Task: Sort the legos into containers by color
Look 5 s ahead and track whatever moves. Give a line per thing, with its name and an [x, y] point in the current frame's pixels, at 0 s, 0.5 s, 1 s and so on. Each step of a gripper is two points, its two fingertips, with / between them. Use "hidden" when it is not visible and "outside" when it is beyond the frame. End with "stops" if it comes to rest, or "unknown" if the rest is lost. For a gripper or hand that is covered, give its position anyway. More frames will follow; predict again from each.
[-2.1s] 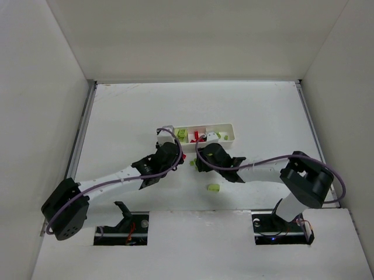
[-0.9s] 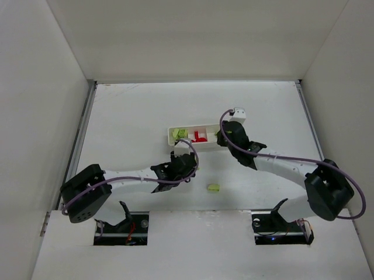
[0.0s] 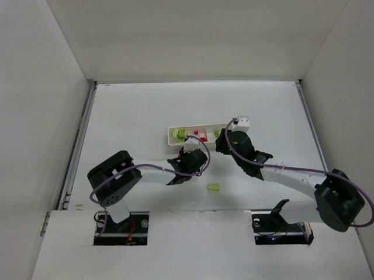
large lime green brick: [214, 188] [214, 188] [214, 188] [214, 188] [214, 188] [213, 187] hidden [176, 138] hidden hidden [175, 141]
robot's left gripper: [191, 160]/[196, 161] [192, 158]/[195, 158] [217, 127]/[221, 127] [215, 132]/[223, 133] [195, 133]/[203, 133] [179, 144]/[188, 144] [164, 150]/[173, 149] [152, 158]/[161, 155] [154, 161]/[163, 158] [158, 164]/[168, 162] [171, 157]/[181, 155]
robot's right gripper: [217, 140]/[226, 140] [221, 143]/[231, 144] [235, 149]/[238, 150] [230, 151]/[239, 154] [206, 180]/[223, 176] [206, 188]/[220, 184] [203, 175]/[213, 173] [176, 136]/[186, 134] [173, 138]/[182, 136] [172, 138]/[185, 134] [195, 136]/[200, 135]

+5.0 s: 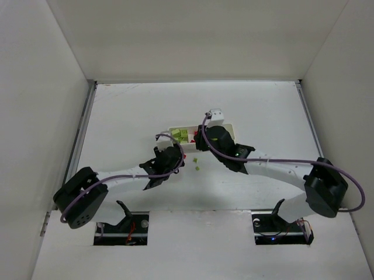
red brick: [182, 156] hidden hidden hidden hidden hidden [202, 132] stops
robot's left gripper: [171, 157]/[181, 155] [178, 155]/[187, 154] [182, 155]/[186, 155] [181, 158]/[183, 158] [182, 152]/[185, 152] [191, 129]/[194, 129] [193, 129]/[200, 129] [174, 144]/[180, 144] [168, 164]/[175, 163] [178, 174]/[186, 175] [190, 171]/[200, 173]
robot's right gripper: [195, 136]/[200, 135] [203, 145]/[214, 143] [208, 142]/[219, 141] [207, 142]/[219, 141] [208, 143]/[220, 142] [212, 147]/[217, 146] [205, 158]/[212, 157] [192, 160]/[202, 159] [193, 160]/[199, 160] [195, 157]/[197, 157] [221, 129]/[223, 129]

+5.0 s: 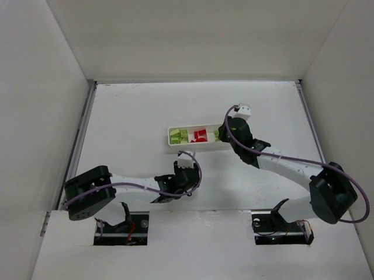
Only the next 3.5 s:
robot's left gripper: [189, 173]/[198, 174] [193, 168]/[202, 170] [197, 168]/[202, 169] [199, 167]/[202, 167] [202, 148]/[204, 148] [216, 131]/[220, 131] [204, 126]/[225, 128] [150, 135]/[170, 128]
robot's right gripper: [220, 128]/[222, 129] [218, 127]/[225, 128] [222, 132]/[230, 133] [224, 134]/[232, 135] [246, 142]/[248, 142] [249, 141]/[254, 144] [249, 140]/[254, 143] [246, 138]/[255, 144]

